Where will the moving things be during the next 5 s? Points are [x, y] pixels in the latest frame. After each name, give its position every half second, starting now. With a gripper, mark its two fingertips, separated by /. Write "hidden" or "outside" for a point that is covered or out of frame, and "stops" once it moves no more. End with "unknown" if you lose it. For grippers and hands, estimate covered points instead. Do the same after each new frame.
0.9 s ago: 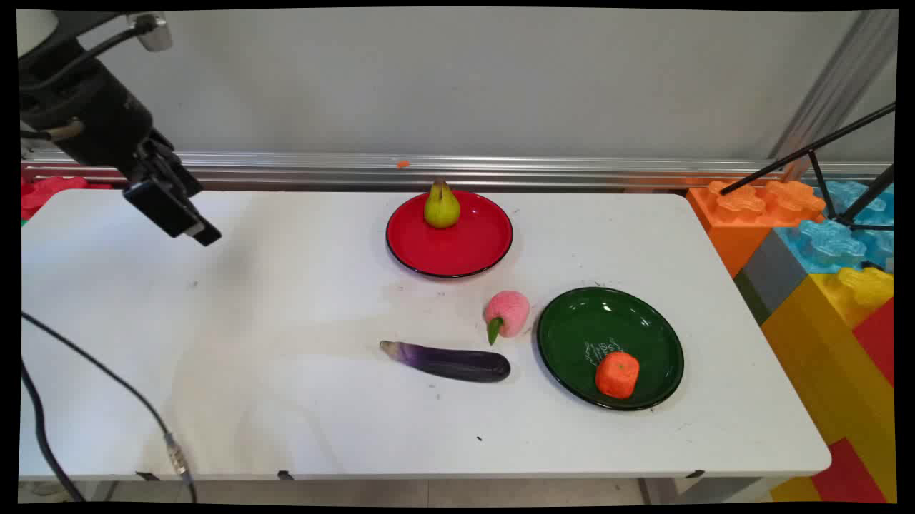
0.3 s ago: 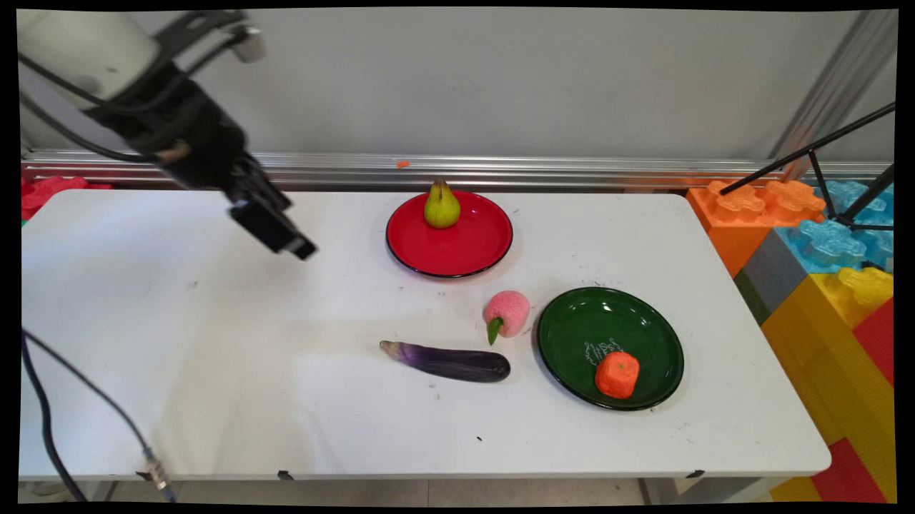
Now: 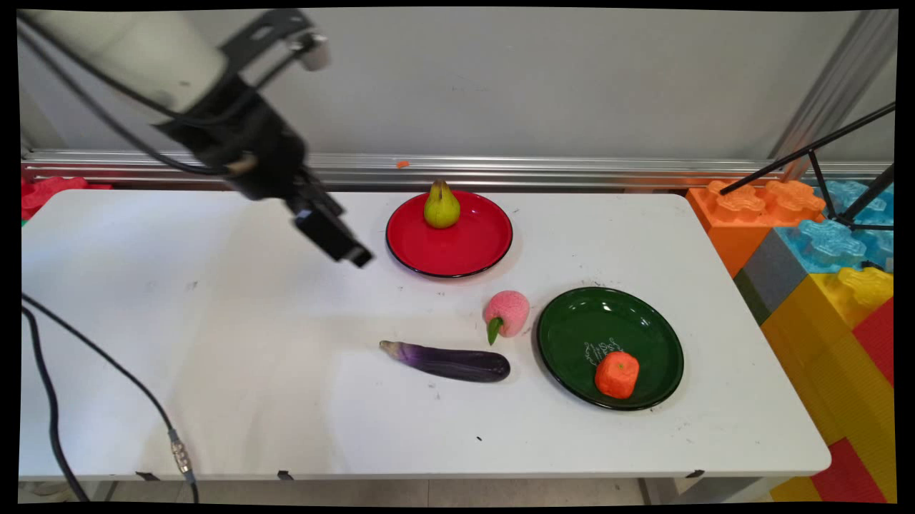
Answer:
orange toy fruit: [616, 376] [616, 376] [616, 376] [616, 376] [616, 376] [617, 376] [617, 376] [618, 376] [627, 364] [625, 340] [613, 310]
black two-finger gripper: [346, 254]/[365, 261] [472, 272]/[480, 276] [562, 296]/[558, 295] [612, 326]/[600, 320] [624, 354]/[610, 344] [629, 367]/[615, 354] [633, 376]/[619, 361] [637, 384]/[623, 367] [647, 374]/[632, 358] [645, 350]/[629, 335] [632, 320]/[618, 306]

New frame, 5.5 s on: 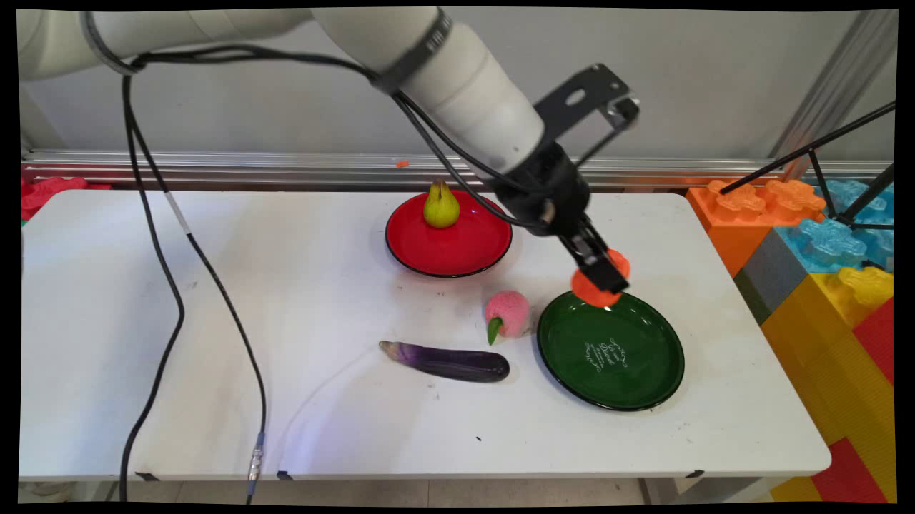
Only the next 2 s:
orange toy fruit: [600, 278] [542, 251] [499, 263] [473, 288] [466, 307]
black two-finger gripper: [619, 288]/[606, 274] [557, 262]/[550, 247] [509, 275]/[507, 257] [476, 302]/[483, 284] [467, 320]/[476, 300]

